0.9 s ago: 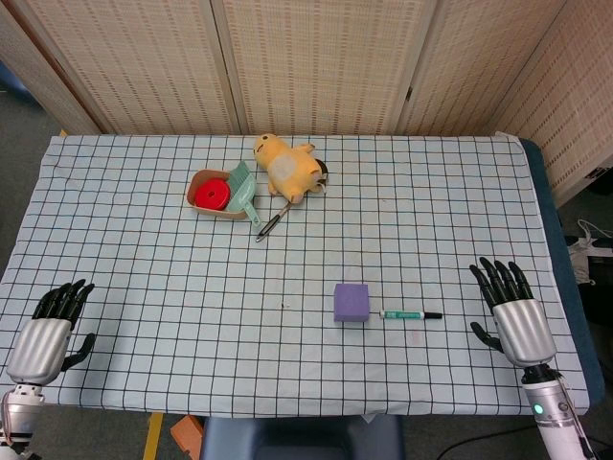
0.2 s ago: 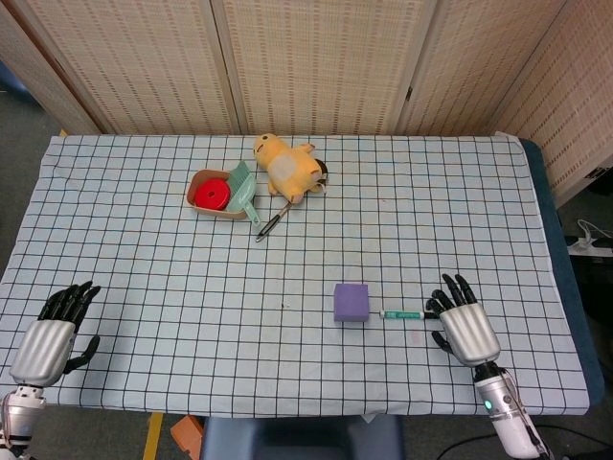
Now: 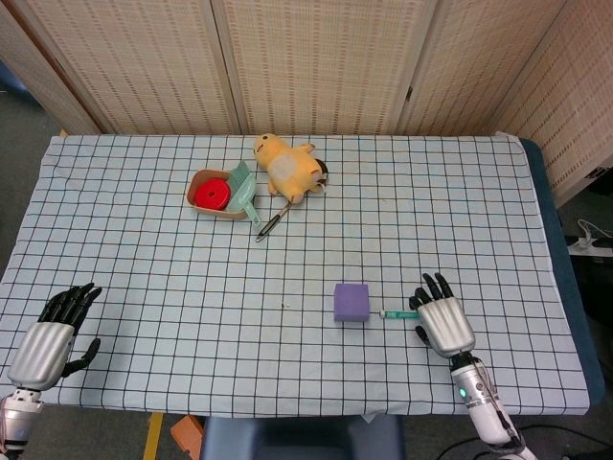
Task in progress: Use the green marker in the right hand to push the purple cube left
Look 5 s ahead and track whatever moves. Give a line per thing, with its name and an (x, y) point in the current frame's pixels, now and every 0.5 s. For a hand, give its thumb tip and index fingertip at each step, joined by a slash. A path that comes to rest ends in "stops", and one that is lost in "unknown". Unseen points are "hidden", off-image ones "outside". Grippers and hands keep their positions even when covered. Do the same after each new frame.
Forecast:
purple cube: (351, 302) (351, 302) (351, 302) (351, 302) (351, 302) (351, 302) (350, 302) (312, 303) (276, 305) (245, 310) (224, 313)
green marker: (411, 314) (411, 314) (411, 314) (412, 318) (414, 319) (417, 311) (398, 305) (360, 302) (323, 300) (292, 303) (271, 306)
left robot hand: (99, 339)/(101, 288) (94, 341)/(96, 289) (94, 340)/(96, 288) (94, 340)/(96, 288) (93, 339)/(95, 288) (92, 338)/(94, 287) (90, 337)/(92, 287) (87, 337)/(89, 287) (84, 336)/(86, 286) (80, 335)/(82, 285) (80, 333)/(80, 283)
right robot hand: (417, 327)/(412, 302) (405, 321)/(400, 298) (401, 322)/(397, 300) (401, 323)/(396, 302) (401, 322)/(397, 303) (405, 313)/(405, 294) (385, 308)/(383, 288) (347, 305)/(343, 285) (311, 304)/(305, 284) (281, 307)/(274, 287) (260, 310)/(253, 290)

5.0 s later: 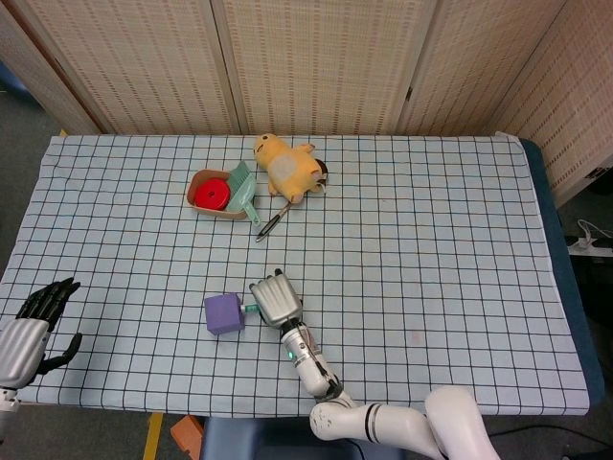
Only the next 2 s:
green marker: (271, 306) (271, 304) (342, 301) (389, 302) (396, 306)
right robot hand: (260, 310)/(253, 290) (260, 308)/(253, 287) (330, 305)/(326, 285) (381, 313)/(372, 281) (393, 327)/(375, 278)

